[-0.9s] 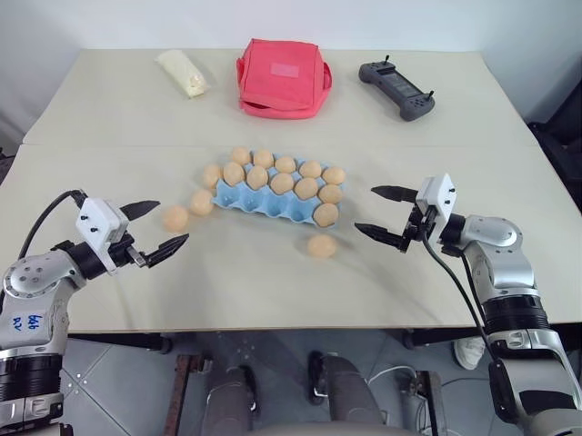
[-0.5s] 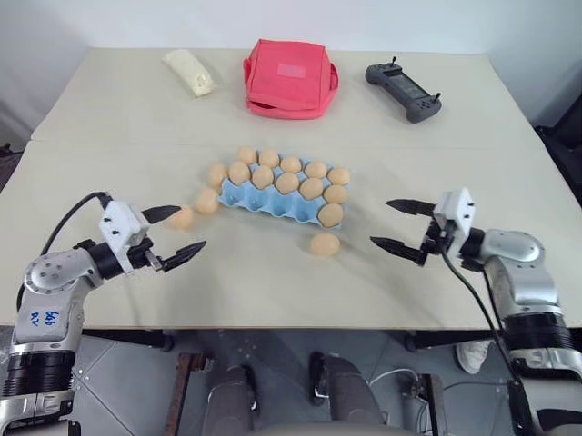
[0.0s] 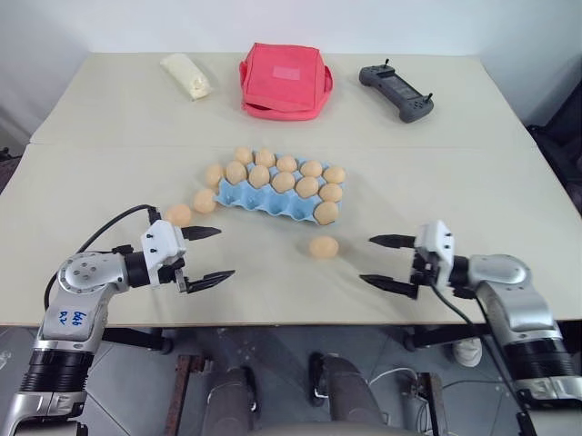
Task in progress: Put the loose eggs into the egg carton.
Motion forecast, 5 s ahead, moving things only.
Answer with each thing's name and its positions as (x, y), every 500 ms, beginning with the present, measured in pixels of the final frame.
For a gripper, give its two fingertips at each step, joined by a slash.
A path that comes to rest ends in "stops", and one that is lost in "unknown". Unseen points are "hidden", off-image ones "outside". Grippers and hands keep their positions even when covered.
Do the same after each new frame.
brown egg: (324, 247) (324, 243) (306, 202) (299, 205) (298, 208) (298, 208) (297, 208) (310, 207) stops
brown egg: (179, 216) (178, 216) (176, 217) (176, 217) (176, 217) (176, 217) (173, 220) (261, 189) (277, 200) (282, 202) (284, 202)
brown egg: (215, 176) (213, 175) (206, 176) (207, 176) (211, 176) (211, 176) (210, 176) (226, 173) hidden hidden (222, 174)
left gripper: (222, 231)/(236, 271) (204, 237)/(220, 275) (198, 243)/(217, 280) (173, 234)/(200, 267) (119, 245)/(155, 266) (149, 203)/(185, 223) (169, 209)/(190, 220) (260, 175)/(278, 196) (275, 178)/(289, 199) (198, 206)/(223, 227) (124, 231)/(160, 249)
right gripper: (368, 240)/(359, 276) (318, 230)/(306, 260) (300, 190)/(289, 213) (302, 178)/(288, 211) (338, 199)/(331, 239) (343, 207)/(337, 248) (336, 197)/(326, 239) (354, 198)/(340, 238) (362, 199)/(345, 238) (353, 198)/(337, 238) (343, 198)/(329, 240)

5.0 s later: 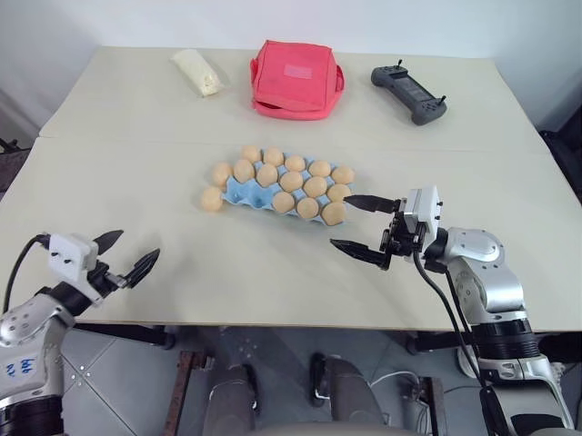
brown egg: (212, 199) (209, 201) (207, 200) (218, 196) (249, 189) (257, 190) stops
left gripper: (124, 231)/(160, 249) (178, 196)/(207, 218) (201, 189)/(226, 207) (216, 183)/(237, 203) (249, 171)/(268, 194) (217, 172)/(242, 193) (167, 178)/(199, 196) (160, 163)/(195, 177) (200, 153)/(230, 162) (196, 158)/(224, 163) (205, 166)/(227, 172)
right gripper: (343, 198)/(329, 240) (343, 193)/(328, 235) (338, 189)/(323, 232) (338, 192)/(323, 235) (346, 197)/(328, 238) (342, 194)/(326, 236) (336, 189)/(321, 232) stops

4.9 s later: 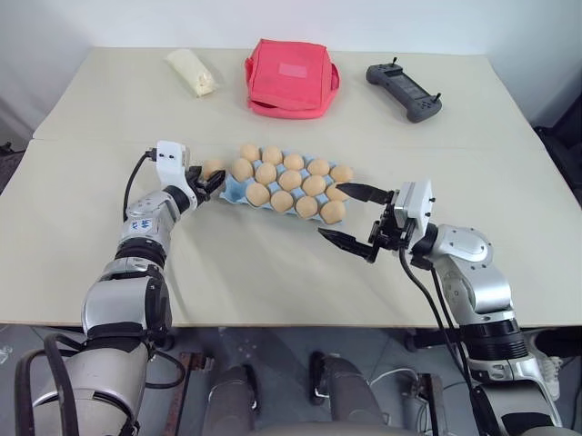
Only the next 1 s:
brown egg: (214, 172) (223, 180) (232, 188)
left gripper: (204, 166)/(226, 170) (209, 167)/(231, 180) (214, 168)/(237, 191)

